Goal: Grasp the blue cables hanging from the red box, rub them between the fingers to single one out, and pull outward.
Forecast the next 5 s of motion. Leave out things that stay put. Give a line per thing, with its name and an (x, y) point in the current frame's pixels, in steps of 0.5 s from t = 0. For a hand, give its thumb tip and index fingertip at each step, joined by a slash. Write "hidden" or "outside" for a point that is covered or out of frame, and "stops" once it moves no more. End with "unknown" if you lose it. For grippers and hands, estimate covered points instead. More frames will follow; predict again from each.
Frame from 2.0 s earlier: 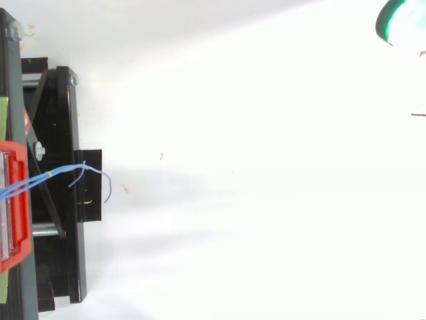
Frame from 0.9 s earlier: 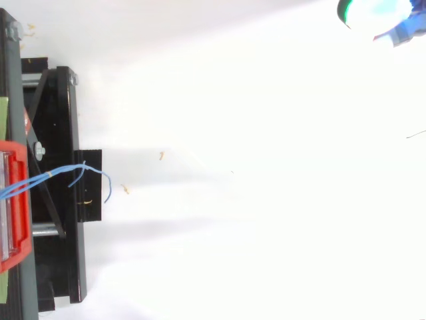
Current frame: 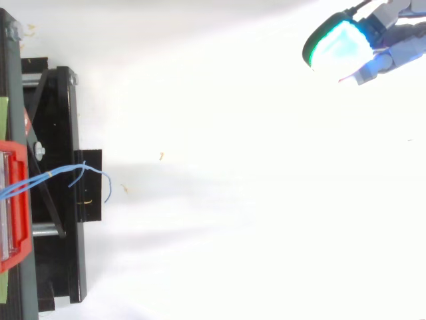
robot hand with glowing fingertips: (425, 132)/(321, 75) (367, 157)/(270, 112) (251, 185)/(184, 152) (220, 177)/(152, 131) (165, 181)/(112, 151) (135, 180)/(85, 149) (119, 191)/(65, 158) (109, 192)/(52, 157) (111, 183)/(51, 141) (92, 199)/(41, 164) (100, 212)/(51, 181)

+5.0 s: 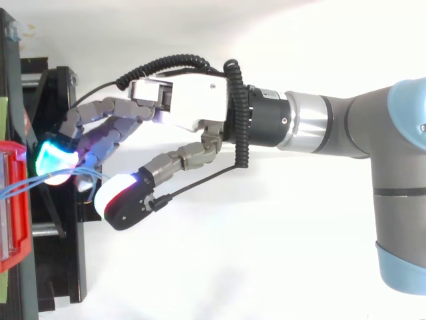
blue cable: (52, 173) (56, 171) (58, 166) (61, 163) (72, 163) (71, 168) (69, 178) (71, 190) (72, 197) (75, 189) (72, 191)
blue cable: (51, 175) (55, 173) (57, 169) (60, 165) (71, 165) (70, 170) (69, 180) (71, 192) (72, 198) stops
blue cable: (65, 175) (68, 171) (69, 165) (71, 161) (77, 163) (76, 168) (74, 179) (75, 191) (77, 198) (77, 197) (76, 200)
robot hand with glowing fingertips: (100, 212)/(51, 181) (103, 202)/(57, 177) (107, 186)/(64, 165) (109, 182)/(72, 160) (116, 196)/(88, 169) (101, 214)/(78, 182) (91, 223)/(74, 195) (89, 225)/(79, 208) (85, 220)/(82, 213) (92, 229)/(81, 212) (73, 220)/(78, 215)

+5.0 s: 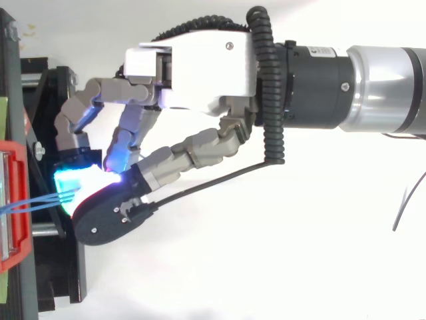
blue cable: (72, 191) (79, 189) (74, 194) (72, 196) (81, 196) (81, 199) (86, 201) (92, 202) (87, 196) (83, 189) (81, 181)
blue cable: (72, 196) (76, 197) (73, 202) (72, 203) (80, 201) (81, 202) (86, 202) (92, 202) (89, 196) (87, 189) (90, 183)
blue cable: (76, 200) (79, 199) (72, 206) (69, 206) (77, 205) (79, 206) (86, 205) (94, 203) (92, 197) (90, 190) (93, 185)
robot hand with glowing fingertips: (73, 220)/(78, 215) (79, 224)/(79, 214) (91, 231)/(79, 214) (87, 225)/(80, 214) (91, 223)/(87, 213) (118, 226)/(102, 214) (123, 223)/(112, 214) (123, 219)/(121, 213) (130, 217)/(124, 206) (127, 210)/(121, 200) (104, 193)/(113, 197)

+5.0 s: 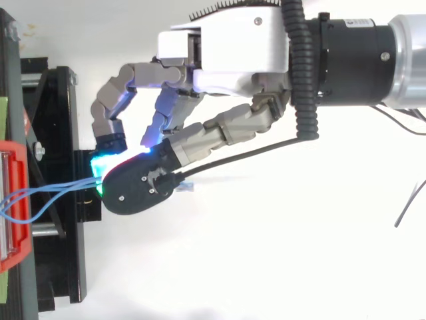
blue cable: (81, 181) (82, 185) (83, 188) (84, 186) (86, 177) (87, 168) (88, 163) (89, 160) (89, 155) (97, 137) (99, 132)
blue cable: (90, 183) (90, 186) (90, 189) (90, 190) (91, 188) (91, 185) (91, 184) (91, 183) (90, 179) (98, 174) (100, 167)
blue cable: (93, 185) (93, 188) (93, 191) (94, 193) (95, 191) (96, 190) (97, 191) (99, 193) (99, 191) (109, 177) (119, 174)
robot hand with glowing fingertips: (104, 193)/(113, 197) (113, 201)/(116, 198) (121, 208)/(119, 199) (125, 210)/(120, 200) (122, 205)/(120, 198) (118, 200)/(120, 197) (117, 193)/(121, 194) (117, 186)/(122, 189) (113, 176)/(120, 183) (134, 180)/(124, 166) (136, 172)/(128, 161)

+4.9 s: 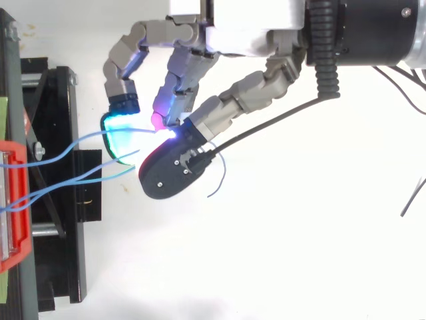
blue cable: (99, 133) (100, 130) (102, 124) (103, 117) (104, 111) (112, 109) (118, 108) (122, 106) (126, 109) (128, 128) (124, 141)
blue cable: (100, 167) (100, 166) (102, 164) (104, 162) (106, 160) (110, 159) (117, 158) (121, 159) (120, 160) (53, 187) (65, 183)
blue cable: (120, 174) (113, 173) (112, 168) (111, 163) (111, 158) (85, 183) (61, 198) (65, 195) (64, 193) stops
robot hand with glowing fingertips: (139, 176)/(128, 162) (126, 157)/(129, 155) (129, 148)/(132, 148) (132, 139)/(134, 140) (136, 131)/(136, 133) (140, 125)/(144, 130) (151, 124)/(158, 127) (164, 124)/(170, 123) (185, 123)/(188, 124) (212, 134)/(218, 133) (211, 148)/(218, 147)

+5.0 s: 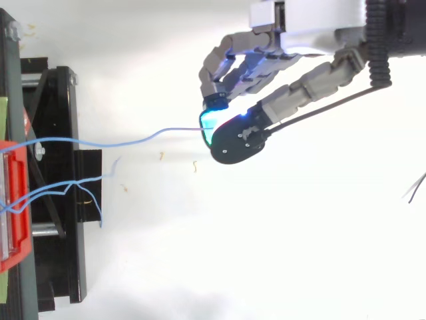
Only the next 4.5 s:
blue cable: (124, 141) (105, 154) (91, 167) (101, 164) stops
blue cable: (65, 183) (58, 185) (52, 187) (55, 185) stops
robot hand with glowing fingertips: (211, 148)/(218, 147) (181, 158)/(181, 165) (162, 169)/(158, 179) (172, 177)/(164, 185) stops

